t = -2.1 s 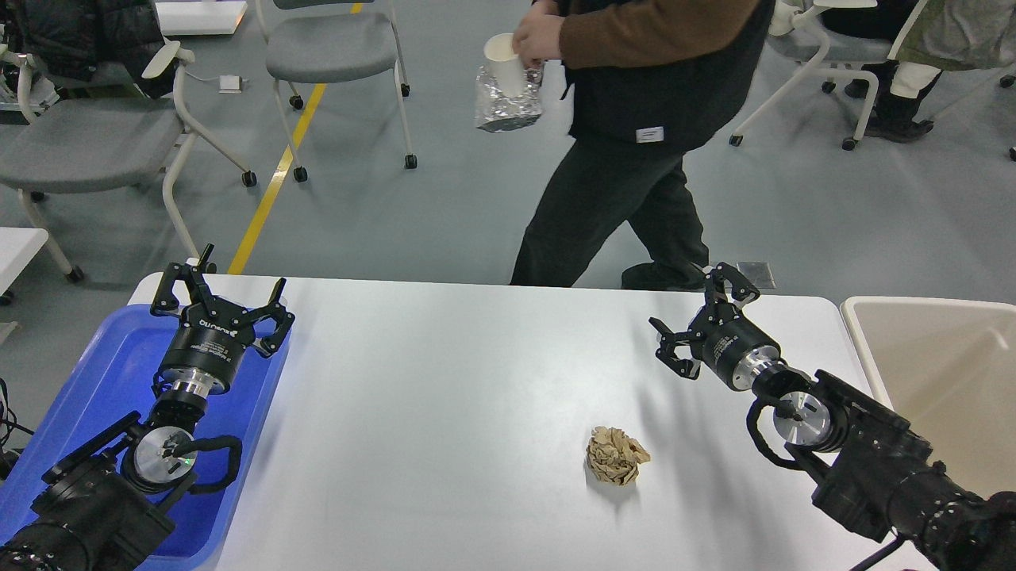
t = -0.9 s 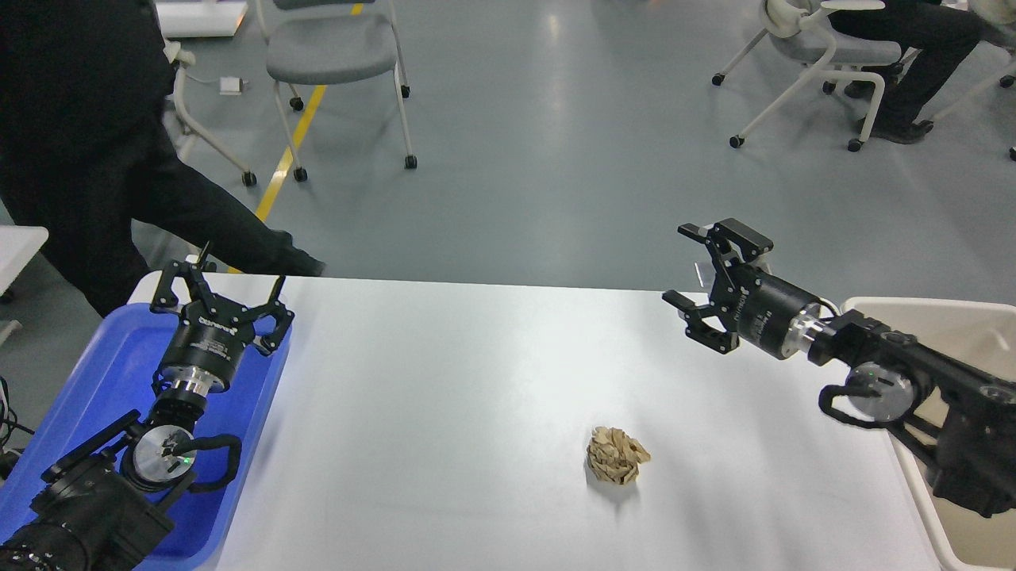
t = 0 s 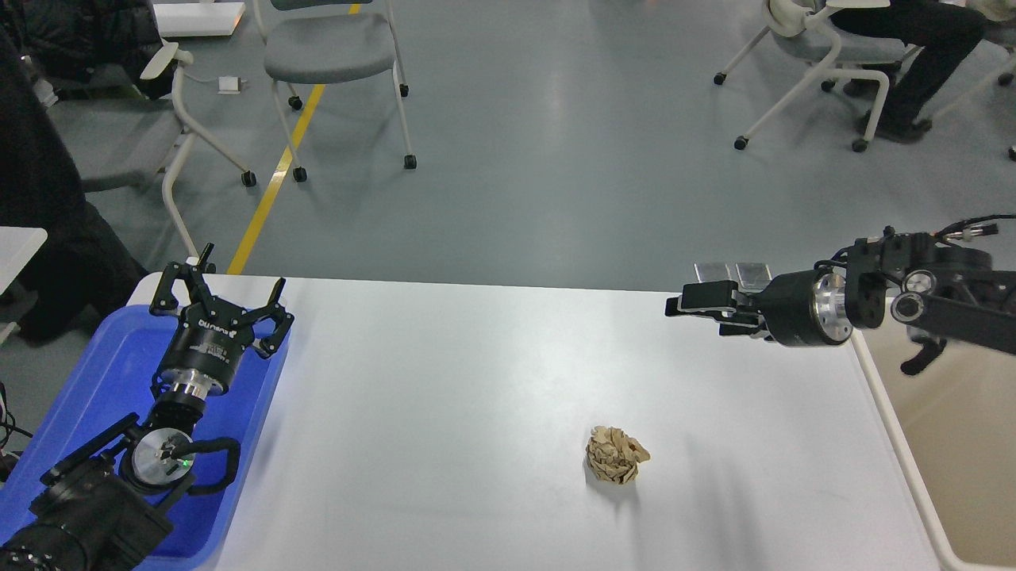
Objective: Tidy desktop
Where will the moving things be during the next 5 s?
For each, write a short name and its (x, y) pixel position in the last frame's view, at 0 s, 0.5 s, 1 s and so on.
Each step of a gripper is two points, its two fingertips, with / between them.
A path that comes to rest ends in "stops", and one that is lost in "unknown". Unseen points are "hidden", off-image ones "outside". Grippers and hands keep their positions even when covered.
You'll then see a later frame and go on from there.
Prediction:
crumpled brown paper ball: (616, 455) (616, 455) (616, 455) (616, 455) (616, 455) (616, 455) (613, 457) (604, 458) (628, 437) (688, 371) (798, 286)
robot's right gripper: (652, 298)/(703, 313) (576, 356)/(631, 351) (570, 410)/(622, 391) (571, 425)/(621, 405) (571, 438)/(621, 419) (569, 447)/(619, 430) (566, 451)/(614, 437) (585, 446)/(585, 446) (607, 427)/(607, 427) (667, 354)/(667, 354) (776, 242)/(776, 242)

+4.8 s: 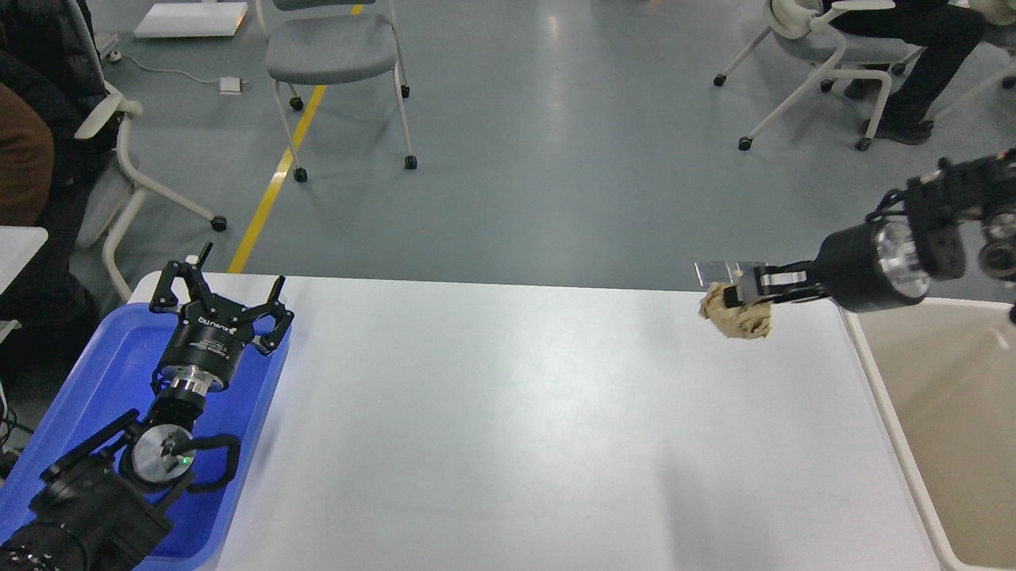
crumpled brown paper ball: (735, 311) (894, 249) hidden (999, 393) (991, 427) (985, 444) hidden hidden hidden hidden hidden
robot's right gripper: (728, 275)/(728, 275) (934, 214)/(934, 214) outside outside outside outside/(1011, 473) outside/(1008, 479) outside/(1009, 464) outside (943, 167)/(892, 227) (749, 124)/(693, 177)

